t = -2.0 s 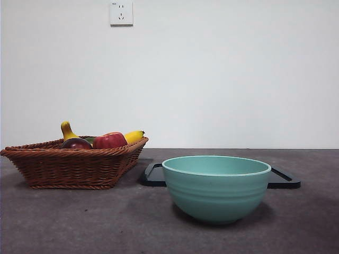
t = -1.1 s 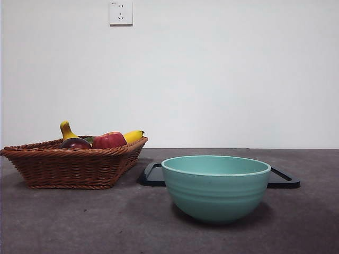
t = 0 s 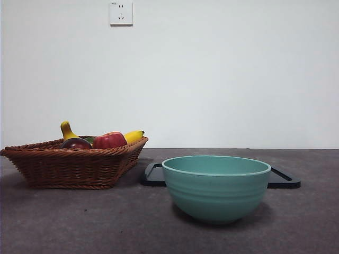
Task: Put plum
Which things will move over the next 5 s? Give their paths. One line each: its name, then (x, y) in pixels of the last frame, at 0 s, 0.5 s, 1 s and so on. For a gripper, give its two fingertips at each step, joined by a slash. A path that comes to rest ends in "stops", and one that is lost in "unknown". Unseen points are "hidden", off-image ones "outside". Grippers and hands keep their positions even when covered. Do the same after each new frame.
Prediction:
dark red plum: (76, 154) (76, 154) (76, 154) (76, 154) (76, 154) (75, 154) (80, 128) (133, 88) (199, 113) (212, 170) (213, 178)
left gripper: outside outside outside (15, 68)/(55, 46) (52, 126)/(89, 118) (62, 156)/(95, 152) (67, 133)/(97, 129) (116, 97)/(153, 90) (183, 123)/(223, 119) (203, 175)/(238, 180) (203, 160)/(240, 163)

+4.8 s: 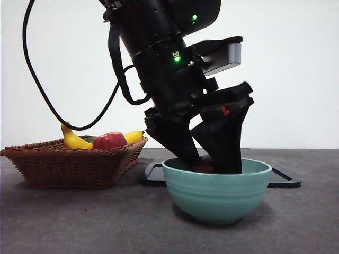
dark red plum: (213, 178) (213, 178) (213, 178) (213, 178) (213, 178) (213, 178) (213, 177) (213, 137) (214, 145) (213, 156) (212, 156)
teal bowl: (217, 189) (217, 189) (217, 189) (217, 189) (217, 189) (217, 189) (217, 187) (215, 144) (214, 149) (212, 160) (211, 160)
left gripper: (206, 180)/(239, 185) (198, 133)/(238, 135) (106, 20)/(130, 1) (51, 80)/(75, 29) (56, 76)/(79, 24) stops
right gripper: outside outside outside outside (299, 16)/(329, 51) (237, 145)/(273, 158) (240, 171)/(252, 174) (239, 133)/(248, 136) (237, 140)/(245, 143) (240, 116)/(253, 121) (265, 48)/(282, 57)

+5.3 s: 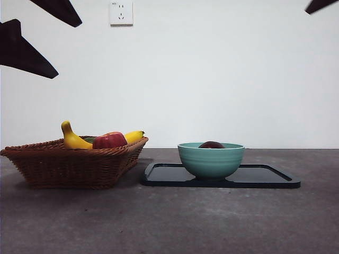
dark red plum: (212, 156) (212, 156) (212, 156) (212, 156) (212, 156) (212, 156) (211, 156) (211, 156) (211, 135) (178, 65) (111, 20)
left gripper: (56, 76)/(80, 24) (57, 76)/(81, 24) (87, 55)/(115, 6) (145, 56)/(178, 22) (187, 107)/(221, 92) (195, 146)/(229, 140) (197, 155)/(230, 152) (200, 156)/(226, 154) (198, 134)/(225, 133) (164, 65)/(194, 63) (95, 18)/(129, 14)
right gripper: (291, 0)/(307, 12) (328, 33)/(338, 56) (327, 32)/(338, 56) (327, 32)/(338, 56) outside outside outside outside outside outside outside

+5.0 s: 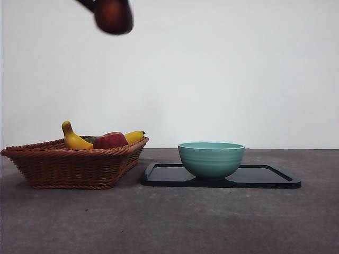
dark red plum: (113, 16) (66, 106) (76, 151) (80, 154) stops
teal bowl: (211, 160) (211, 160) (211, 160) (211, 160) (211, 160) (211, 160) (211, 160) (211, 160) (211, 160) (211, 160) (213, 145)
left gripper: (97, 14)/(131, 11) (51, 104)/(83, 101) (65, 148)/(94, 147) (63, 153)/(97, 150) (61, 111)/(97, 100) (51, 60)/(83, 22) (32, 61)/(62, 11) stops
right gripper: outside outside outside outside outside outside outside outside (253, 73)/(276, 83) (235, 126)/(254, 132) (234, 138)/(249, 143)

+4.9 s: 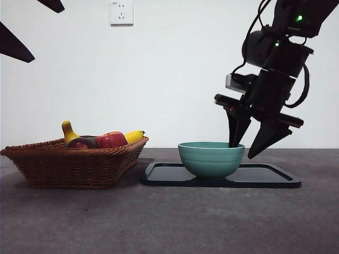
teal bowl: (211, 160) (218, 108) (232, 61) (232, 138) (225, 178) (221, 193) stops
left gripper: (33, 60)/(63, 11) (32, 61)/(62, 11) (32, 61)/(62, 11) (32, 61)/(62, 11) (32, 61)/(62, 11) (32, 61)/(62, 11) (32, 61)/(62, 11) (32, 61)/(62, 11) (33, 58)/(59, 14) (42, 43)/(49, 32) (43, 40)/(48, 35)
right gripper: (231, 152)/(249, 158) (241, 101)/(249, 105) (262, 50)/(270, 54) (259, 130)/(268, 132) (250, 164)/(263, 166) (245, 166)/(265, 169) (265, 72)/(288, 86) (295, 25)/(316, 47) (301, 19)/(321, 43) (308, 28)/(316, 36) (309, 30)/(315, 34)

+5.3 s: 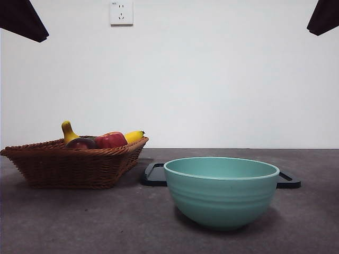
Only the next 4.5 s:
left gripper: (43, 40)/(48, 35) (43, 7)/(48, 2) outside outside outside outside outside outside outside outside

